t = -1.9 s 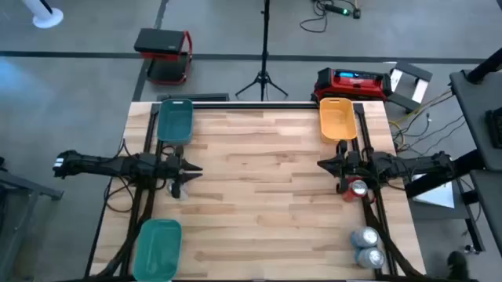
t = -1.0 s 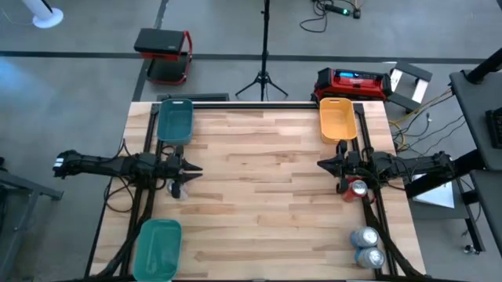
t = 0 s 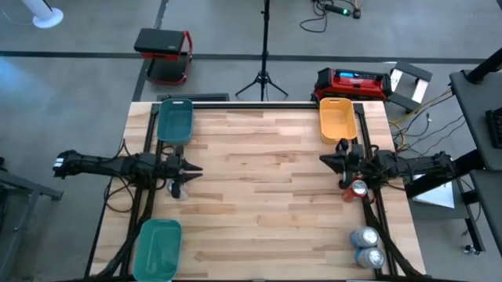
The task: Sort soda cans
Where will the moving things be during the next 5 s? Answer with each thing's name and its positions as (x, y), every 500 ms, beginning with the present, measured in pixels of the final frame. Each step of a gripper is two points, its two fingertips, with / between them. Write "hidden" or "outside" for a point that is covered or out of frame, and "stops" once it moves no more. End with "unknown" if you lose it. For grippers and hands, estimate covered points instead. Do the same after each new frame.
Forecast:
red soda can: (352, 174) (352, 174) (352, 174) (352, 174) (352, 174) (352, 175) (346, 178) (339, 181) (339, 182) (333, 164) (332, 129)
right gripper: (319, 157)/(319, 158) (317, 152)/(317, 154) (320, 156)/(322, 160) (326, 159)/(330, 166) (337, 161)/(349, 171) (343, 164)/(360, 176) (338, 169)/(354, 182) (332, 172)/(347, 184) (333, 174)/(346, 184) (327, 158)/(340, 168) (326, 123)/(340, 132)

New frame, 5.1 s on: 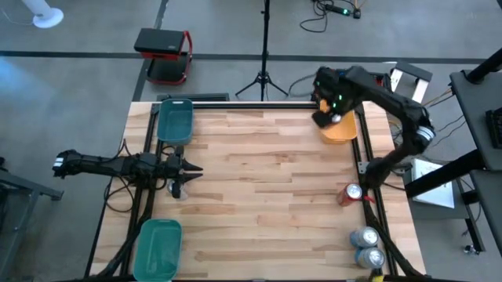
red soda can: (333, 121) (338, 111) (336, 113) (331, 165) (330, 183) stops
orange plastic bin: (337, 120) (337, 120) (337, 120) (337, 120) (337, 120) (337, 120) (337, 120) (337, 120) (337, 120) (331, 125) (306, 137)
right gripper: (326, 116)/(340, 124) (331, 107)/(346, 113) (329, 108)/(344, 114) (325, 159)/(338, 169) (324, 176)/(337, 186) (322, 173)/(340, 186) (319, 149)/(338, 161) (318, 130)/(334, 142) (320, 130)/(329, 139) (317, 138)/(319, 140) (293, 150)/(295, 152)

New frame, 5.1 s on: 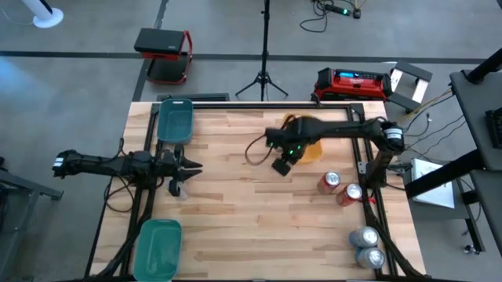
orange plastic bin: (303, 139) (297, 168) (293, 174) stops
green plastic bin: (158, 250) (158, 250) (158, 250) (158, 250) (158, 250) (158, 251) (158, 251) (170, 245) (194, 235) (226, 196) (248, 180)
left gripper: (203, 165)/(203, 171) (197, 160)/(197, 166) (185, 177)/(183, 185) (172, 209)/(166, 215) (164, 225)/(152, 229) (158, 226)/(146, 230) (151, 226)/(145, 229) (160, 221)/(158, 223) (184, 211)/(182, 213) (215, 174)/(213, 176) (237, 160)/(234, 162)
right gripper: (289, 151)/(292, 154) (282, 181)/(284, 184) (278, 186)/(280, 188) (274, 185)/(279, 190) (272, 185)/(279, 194) (270, 191)/(275, 200) (267, 203)/(269, 214) (271, 203)/(273, 214) (280, 201)/(281, 212) (293, 194)/(294, 205) (302, 192)/(302, 203)

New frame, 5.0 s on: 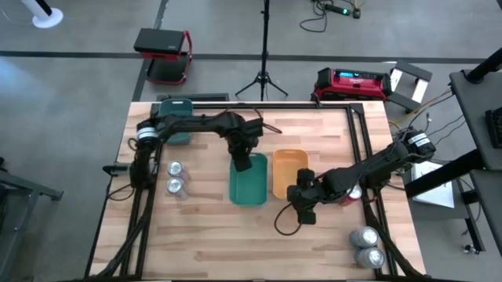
orange plastic bin: (291, 174) (292, 174) (292, 174) (293, 174) (294, 175) (295, 174) (295, 172) (301, 173) (306, 175) stops
left gripper: (238, 160)/(235, 161) (246, 157)/(244, 158) (250, 154)/(239, 159) (239, 144)/(228, 149) (209, 156)/(199, 162) (206, 161)/(197, 168) (208, 162)/(199, 169) (211, 163)/(202, 170) (213, 166)/(204, 173) (215, 170)/(206, 177) (216, 172)/(206, 179)
right gripper: (303, 192)/(303, 203) (304, 192)/(304, 203) (304, 192)/(304, 203) (303, 192)/(303, 202) (305, 191)/(305, 199) (305, 193)/(305, 196) (305, 192)/(305, 195) (307, 194)/(307, 196) (311, 196)/(311, 198) (314, 197)/(314, 199) (315, 195)/(316, 201)

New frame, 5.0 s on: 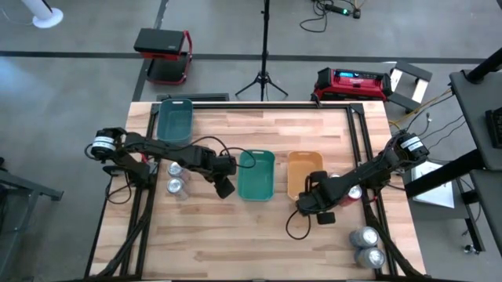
dark teal plastic bin: (175, 121) (175, 121) (175, 121) (175, 121) (175, 121) (175, 121) (177, 121) (181, 119) (185, 118) (204, 150) (203, 171)
left gripper: (216, 172)/(206, 179) (216, 172)/(206, 179) (220, 181)/(210, 187) (232, 184)/(222, 189) (223, 183)/(213, 189) (203, 153)/(193, 159) (195, 137)/(188, 143) (197, 134)/(192, 138) (198, 132)/(196, 133) (214, 164)/(212, 166) (215, 186)/(212, 187)
right gripper: (315, 195)/(316, 201) (315, 193)/(318, 203) (316, 197)/(320, 207) (316, 199)/(320, 210) (309, 198)/(313, 209) (299, 196)/(302, 207) stops

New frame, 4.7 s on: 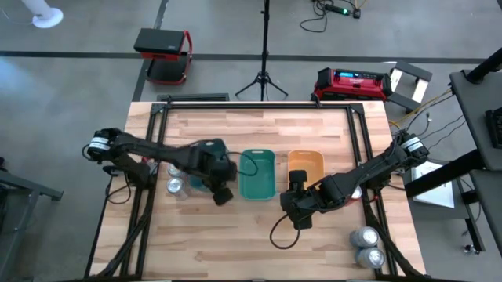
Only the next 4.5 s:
dark teal plastic bin: (207, 165) (200, 175) (200, 178) (207, 176) stops
left gripper: (217, 180)/(215, 182) (213, 189)/(210, 191) (213, 194)/(211, 195) (219, 194)/(217, 195) (221, 193)/(219, 194) (223, 190)/(217, 194) (217, 185)/(208, 190) (204, 181)/(194, 187) (190, 178)/(179, 184) (175, 175)/(164, 181)
right gripper: (299, 197)/(300, 208) (299, 198)/(301, 209) (300, 199)/(302, 210) (300, 200)/(302, 211) (300, 200)/(301, 211) (300, 200)/(301, 211) (300, 201)/(301, 211) (296, 198)/(298, 209) (291, 194)/(295, 205) (286, 191)/(292, 201)

